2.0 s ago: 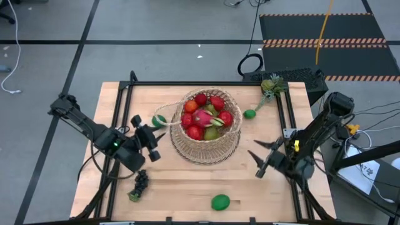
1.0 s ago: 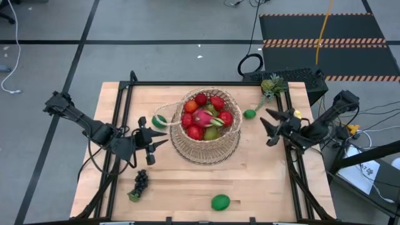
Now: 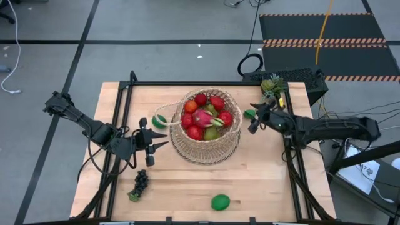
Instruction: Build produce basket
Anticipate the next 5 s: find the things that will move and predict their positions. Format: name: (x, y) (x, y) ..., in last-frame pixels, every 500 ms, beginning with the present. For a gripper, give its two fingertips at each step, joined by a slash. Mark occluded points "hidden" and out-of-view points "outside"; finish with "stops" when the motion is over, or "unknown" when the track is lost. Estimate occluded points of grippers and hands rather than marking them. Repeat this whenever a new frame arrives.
small green lime: (249, 114) (249, 114) (249, 114) (249, 114) (249, 112) (248, 111) (248, 106) (249, 104) (247, 114) (239, 137) (238, 140)
robot's right gripper: (245, 110)/(250, 103) (247, 116)/(252, 107) (246, 117)/(250, 107) (246, 118)/(250, 109) (245, 114)/(250, 107) (243, 113)/(248, 106) (243, 109)/(248, 102) (244, 106)/(247, 97) (246, 122)/(245, 110) (235, 143)/(235, 129) (234, 146)/(235, 132)

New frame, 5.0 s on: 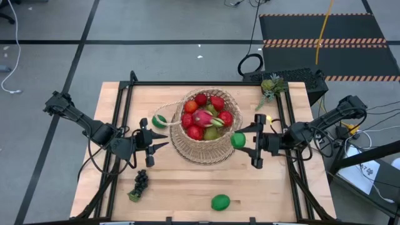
small green lime: (238, 140) (238, 141) (239, 144) (238, 145) (235, 146) (238, 142) (238, 142) (228, 132) (216, 120) (205, 108) hidden
robot's right gripper: (234, 146)/(235, 132) (233, 145)/(236, 133) (233, 148)/(236, 136) (234, 150)/(236, 137) (231, 152)/(232, 138) (235, 150)/(232, 135) (235, 149)/(232, 136) (235, 149)/(231, 137) (218, 137)/(221, 125) (199, 114)/(204, 103) (204, 102)/(210, 93)

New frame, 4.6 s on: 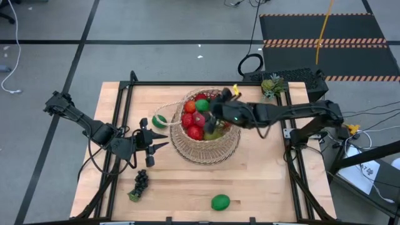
small green lime: (202, 106) hidden hidden hidden (225, 109) stops
robot's left gripper: (168, 137)/(169, 142) (168, 137)/(169, 142) (168, 137)/(169, 142) (166, 136)/(167, 141) (159, 134)/(161, 139) (157, 127)/(159, 131) (159, 121)/(162, 133) (160, 117)/(157, 129) (161, 114)/(156, 126) (163, 115)/(159, 125) (161, 113)/(160, 126)
robot's right gripper: (198, 110)/(204, 100) (205, 103)/(211, 94) (209, 101)/(216, 91) (210, 116)/(216, 100) (236, 165)/(235, 145) (244, 172)/(241, 152) stops

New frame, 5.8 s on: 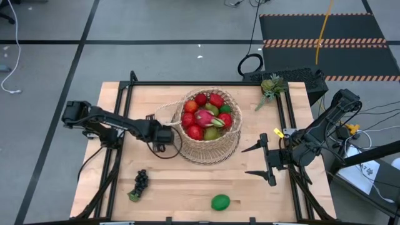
dark green avocado: hidden hidden (176, 159) (186, 159) (188, 157) (190, 152) (191, 149) (191, 149) (191, 149) (191, 151) (191, 153)
robot's left gripper: (158, 125)/(160, 136) (168, 148)/(172, 161) (180, 151)/(182, 166) (192, 150)/(192, 167) (196, 149)/(194, 166) (198, 144)/(195, 158) (199, 141)/(195, 155) (198, 140)/(196, 156) (197, 139)/(198, 157) (195, 143)/(199, 158) (195, 146)/(200, 159)

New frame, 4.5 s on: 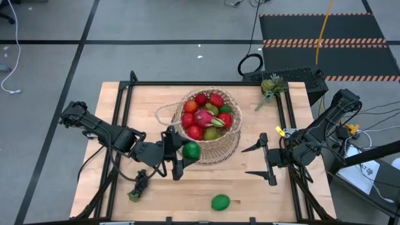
dark green avocado: (191, 151) (191, 153) (193, 144) (197, 111) (193, 109) (197, 127) (202, 137) stops
robot's left gripper: (195, 143)/(199, 158) (195, 146)/(200, 159) (196, 137)/(202, 150) (197, 104)/(205, 116) (191, 101)/(199, 113) (196, 115)/(202, 129) (195, 114)/(202, 131) (185, 132)/(191, 146) (182, 141)/(187, 154) (175, 158)/(179, 171) (175, 159)/(179, 172)
robot's right gripper: (245, 172)/(242, 152) (245, 172)/(242, 152) (245, 171)/(242, 152) (244, 169)/(242, 150) (243, 167)/(241, 148) (243, 167)/(241, 148) (243, 167)/(241, 147) (232, 194)/(229, 177) (224, 216)/(220, 197) (221, 211)/(217, 192) (220, 209)/(217, 196)

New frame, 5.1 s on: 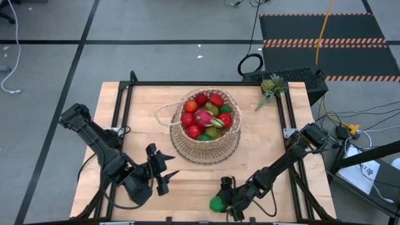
large green lime: (219, 204) (219, 193) (229, 179) (234, 174) stops
robot's right gripper: (220, 211)/(216, 197) (218, 202)/(215, 186) (228, 189)/(225, 172) (233, 183)/(230, 167) stops

